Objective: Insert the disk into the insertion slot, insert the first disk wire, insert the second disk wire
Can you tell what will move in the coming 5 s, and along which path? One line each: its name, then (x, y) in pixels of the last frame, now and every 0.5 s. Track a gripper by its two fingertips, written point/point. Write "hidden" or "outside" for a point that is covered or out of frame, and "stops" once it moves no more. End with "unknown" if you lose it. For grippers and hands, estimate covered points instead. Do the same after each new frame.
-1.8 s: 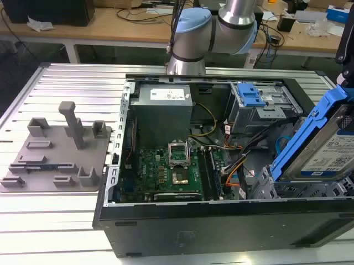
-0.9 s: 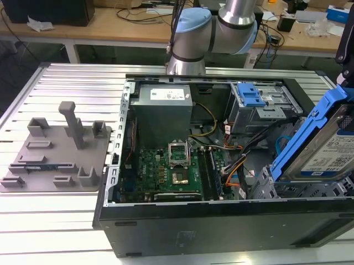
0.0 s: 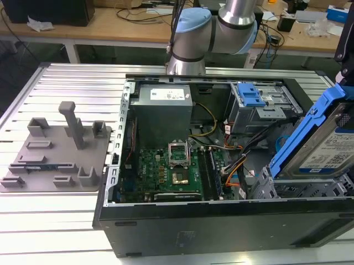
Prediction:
hard disk in blue caddy: (332, 136) (331, 134) (332, 132) (335, 132) (338, 132) (341, 132) (342, 132) (339, 132) (336, 131) stops
gripper: (332, 106)/(345, 123) (330, 103)/(343, 120) (330, 103)/(343, 120) (337, 102)/(350, 119) (346, 103)/outside (347, 104)/outside (342, 104)/outside (336, 103)/(347, 119) (333, 103)/(344, 119) stops

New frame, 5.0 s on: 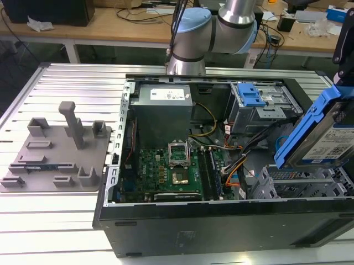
hard disk in blue caddy: (335, 131) (333, 132) (332, 133) (332, 133) (331, 134) (329, 135) (328, 137) (326, 139) (324, 141) (322, 143) (320, 145)
gripper: (332, 104)/(343, 119) (330, 106)/(341, 121) (330, 106)/(341, 122) (329, 106)/(340, 121) (328, 107)/(339, 122) (327, 109)/(337, 125) (326, 110)/(336, 126) (324, 113)/(334, 128) (323, 115)/(333, 130) (321, 117)/(331, 133) (320, 120)/(329, 136)

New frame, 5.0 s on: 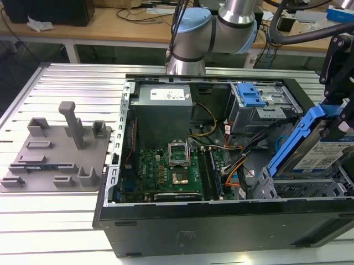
hard disk in blue caddy: (320, 145) (316, 150) (311, 154) (306, 160) (301, 168) (296, 175) (291, 183) (285, 191) stops
gripper: (320, 120)/(329, 136) (316, 125)/(325, 140) (312, 132)/(320, 147) (308, 138)/(316, 153) (305, 140)/(313, 156) (304, 137)/(316, 159) (304, 137)/(316, 160) (304, 137)/(316, 160) (304, 137)/(315, 160) (303, 137)/(315, 159) (306, 144)/(321, 165)

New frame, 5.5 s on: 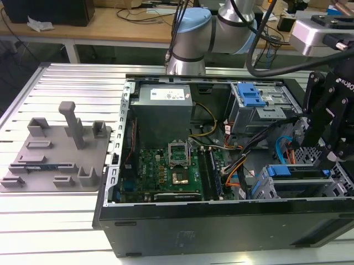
gripper: (308, 146)/(322, 167) (303, 146)/(315, 165) (294, 133)/(305, 150) (287, 123)/(297, 138) (285, 119)/(295, 132) (296, 121)/(303, 128) (304, 122)/(309, 127) (301, 119)/(307, 124) (301, 120)/(305, 125) (300, 124)/(305, 129) (300, 127)/(305, 132)

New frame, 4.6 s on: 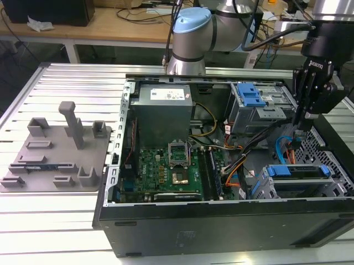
gripper: (300, 125)/(305, 129) (300, 126)/(306, 132) (300, 127)/(307, 133) (299, 128)/(305, 134) (300, 130)/(307, 136) (299, 130)/(305, 136) (299, 132)/(303, 135) (299, 132)/(303, 135) (300, 133)/(303, 134) stops

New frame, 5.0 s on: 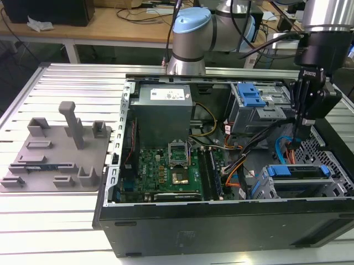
red and orange disk wire with black connector: (293, 147) (294, 150) (295, 151) (295, 151) (294, 150) (294, 150) (295, 150) (296, 151) (298, 152) (300, 154) (300, 154)
gripper: (302, 135)/(304, 136) (306, 140)/(308, 141) (308, 145)/(310, 147) (306, 146)/(308, 148) (306, 140)/(307, 142) (304, 135)/(305, 137) (308, 142)/(310, 144) (310, 144)/(311, 146) (313, 148)/(314, 150) (316, 150)/(317, 153) (316, 150)/(318, 153)

